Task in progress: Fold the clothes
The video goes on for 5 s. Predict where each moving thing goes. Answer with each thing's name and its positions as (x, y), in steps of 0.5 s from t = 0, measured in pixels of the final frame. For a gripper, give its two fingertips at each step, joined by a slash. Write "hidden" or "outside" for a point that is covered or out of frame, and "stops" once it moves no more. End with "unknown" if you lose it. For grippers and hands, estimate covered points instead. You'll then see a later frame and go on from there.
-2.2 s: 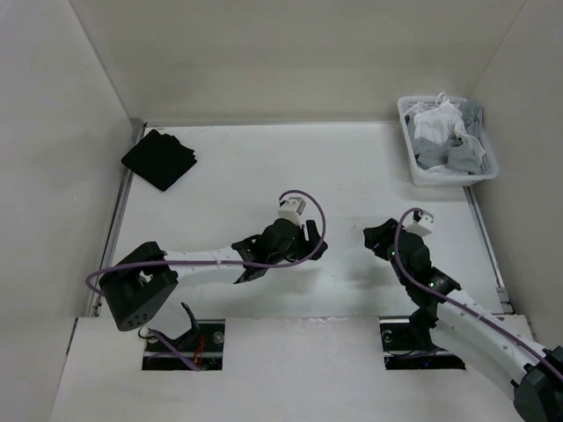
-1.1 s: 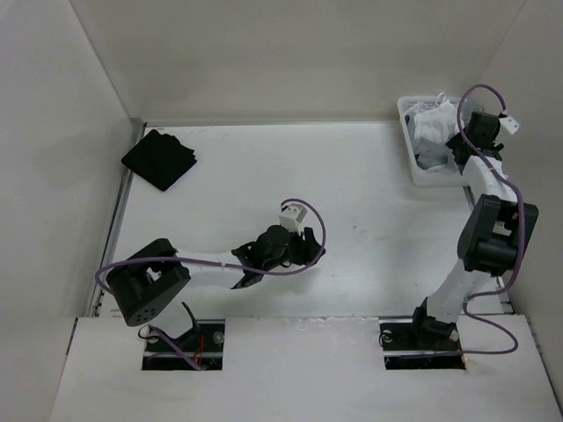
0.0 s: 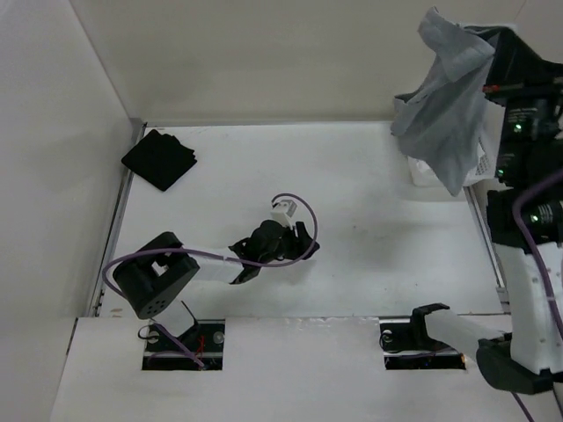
gray tank top: (445, 104) (382, 167) (297, 187) (287, 189) (287, 189) (287, 189) (286, 191) (285, 195) (281, 203) (277, 209) (277, 209)
robot's left gripper: (306, 242)/(318, 244) (252, 211)/(263, 207) (230, 219)/(241, 213) (216, 218)/(222, 213) (209, 187)/(217, 182) (211, 199)/(220, 195) (215, 198)/(221, 196) (217, 206)/(220, 204) (227, 240)/(230, 239) (219, 240)/(221, 238) (220, 242)/(222, 241)
robot's right gripper: (507, 27)/(507, 27) (348, 91)/(348, 91) (334, 119)/(344, 126) (312, 222)/(313, 223) (305, 240)/(307, 241) (297, 243)/(300, 243) (297, 244)/(299, 244) (307, 244)/(315, 244) (340, 250)/(350, 253) (345, 250)/(353, 253) (339, 255)/(345, 258)

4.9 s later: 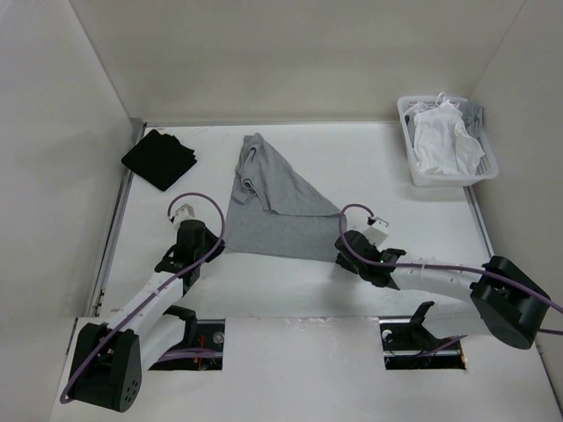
gray tank top: (277, 209) (277, 209) (278, 208) (278, 207) (289, 207) (302, 207) (299, 124) (287, 121) (286, 186) stops
robot's left gripper: (219, 242)/(222, 240) (219, 241)/(221, 239) (219, 241)/(221, 239) (220, 217)/(222, 216) (132, 131)/(134, 131) (191, 112)/(193, 110) (182, 42)/(185, 39) (185, 132)/(187, 130) (204, 239)/(207, 238) (206, 211)/(208, 209) (206, 145)/(215, 133)
robot's right gripper: (340, 255)/(345, 258) (343, 258)/(347, 261) (344, 257)/(345, 258) (350, 230)/(350, 230) (454, 133)/(454, 133) (391, 104)/(391, 104) (385, 18)/(385, 18) (376, 138)/(376, 138) (350, 277)/(350, 277) (362, 224)/(362, 224) (335, 125)/(346, 131)

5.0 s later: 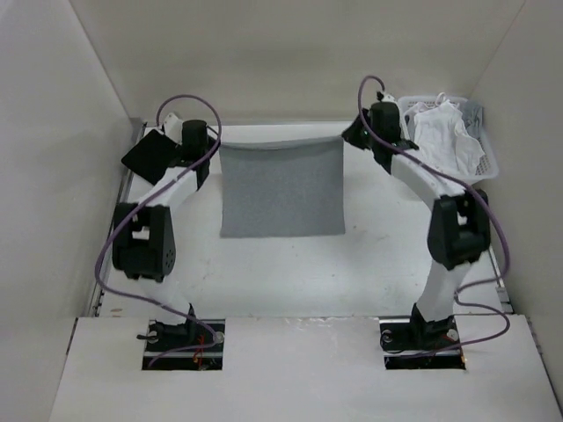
gray tank top: (282, 187) (282, 193) (282, 193) (282, 193) (285, 202) (284, 237) (285, 249) (290, 221) (289, 230) (288, 241) (288, 244)
robot's left gripper: (208, 144)/(212, 139) (214, 202)/(223, 193) (218, 234)/(227, 226) (222, 232)/(224, 230) (222, 225)/(224, 223) (193, 198)/(195, 197) (222, 193)/(225, 191) (225, 185)/(227, 183) (219, 240)/(221, 238) (214, 253)/(218, 248) (240, 244)/(245, 241)
robot's right gripper: (344, 134)/(347, 135) (350, 195)/(350, 195) (349, 229)/(358, 234) (341, 228)/(348, 232) (342, 227)/(342, 227) (368, 230)/(368, 230) (354, 198)/(354, 198) (355, 185)/(355, 185) (358, 237)/(358, 237) (346, 264)/(352, 267) (347, 255)/(350, 257)

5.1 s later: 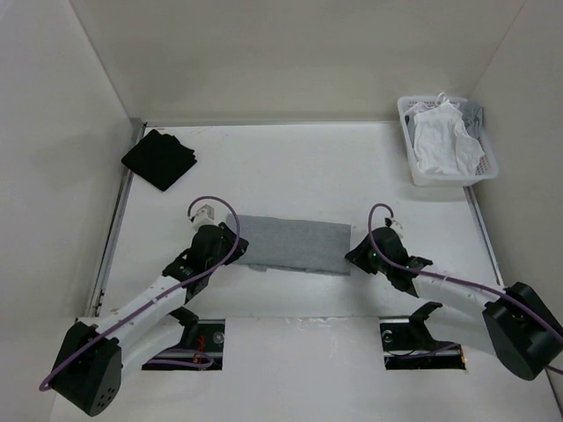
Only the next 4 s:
gray tank top: (289, 244) (294, 243) (298, 242) (290, 242) (283, 242) (277, 243) stops
robot's left gripper: (241, 244)/(246, 241) (244, 233)/(250, 230) (239, 227)/(246, 223) (203, 216)/(211, 209) (220, 226)/(229, 219) (209, 240)/(222, 231) (209, 240)/(221, 231) (214, 243)/(230, 233) (233, 244)/(253, 237)
robot's right gripper: (347, 255)/(349, 257) (355, 244)/(355, 244) (312, 224)/(312, 224) (243, 244)/(255, 242) (308, 248)/(308, 248) (342, 242)/(353, 244) (349, 244)/(361, 248) stops

